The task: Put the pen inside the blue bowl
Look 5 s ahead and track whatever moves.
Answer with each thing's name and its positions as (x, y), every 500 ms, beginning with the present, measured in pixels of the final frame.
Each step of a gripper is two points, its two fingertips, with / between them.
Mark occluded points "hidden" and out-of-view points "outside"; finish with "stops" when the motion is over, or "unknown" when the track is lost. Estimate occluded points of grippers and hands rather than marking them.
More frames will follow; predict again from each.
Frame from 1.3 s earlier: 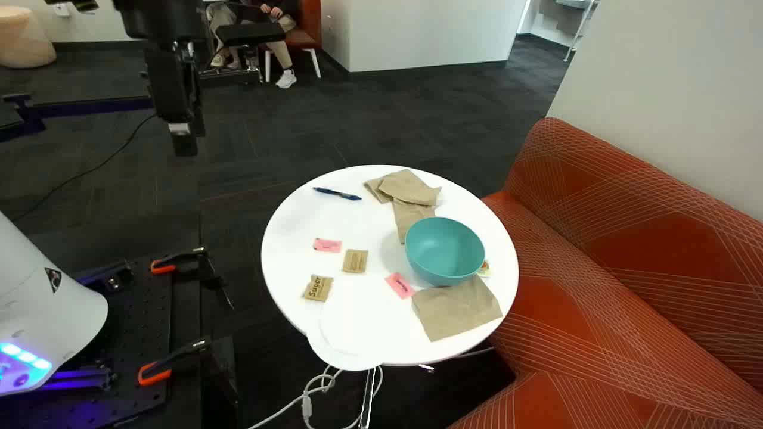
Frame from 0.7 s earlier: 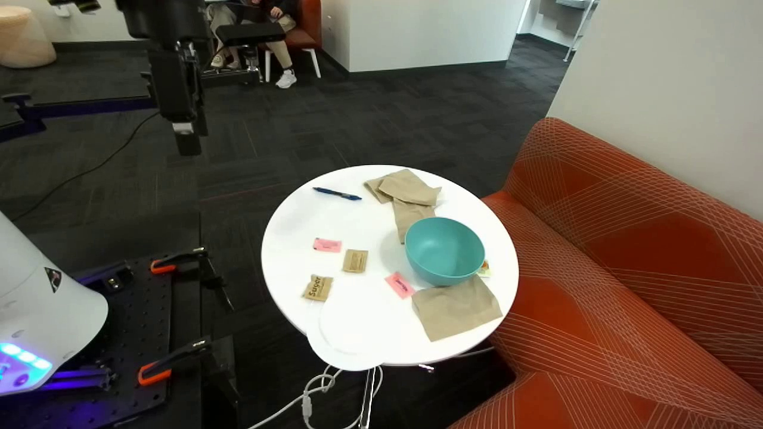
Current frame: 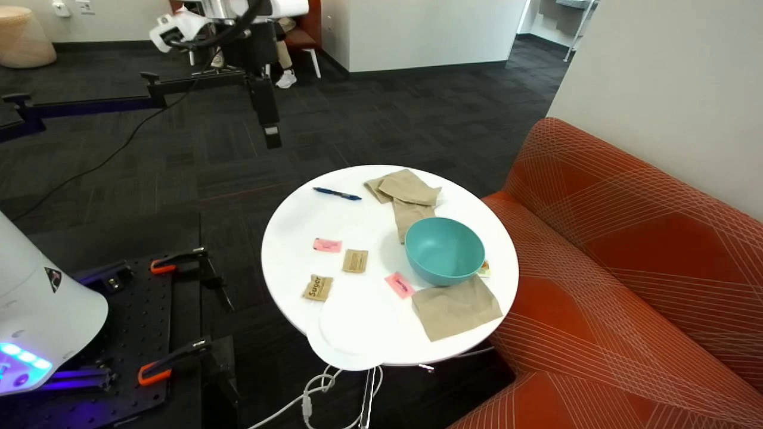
blue pen: (337, 193) (337, 193) (337, 193) (337, 193) (337, 193) (337, 193) (338, 193) (340, 192) (356, 178) (387, 181) (418, 196)
gripper: (277, 145)/(269, 126) (309, 153)/(307, 135) (329, 163)/(332, 144) (337, 178)/(343, 159) (339, 189)/(346, 170) (340, 197)/(347, 179) (343, 198)/(347, 188) (346, 194)/(347, 192) (361, 181)/(362, 178) (394, 176)/(395, 173) (427, 201)/(428, 197)

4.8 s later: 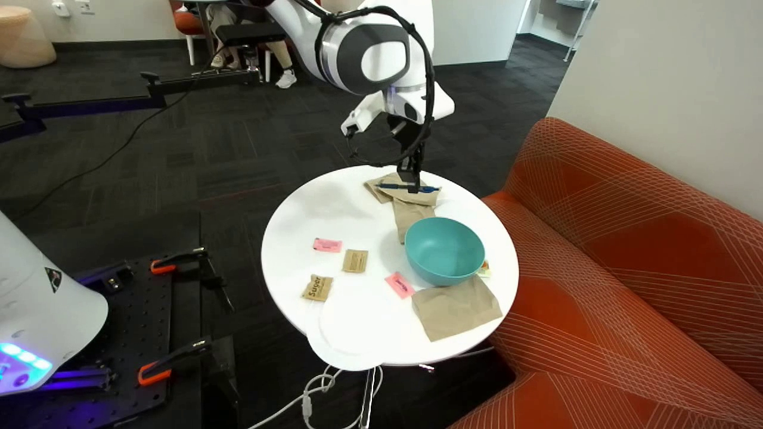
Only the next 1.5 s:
blue pen: (409, 187) (431, 208) (445, 222) (444, 253)
gripper: (415, 190)/(416, 187) (441, 212)/(441, 208) (453, 225)/(453, 221) (462, 233)/(462, 214)

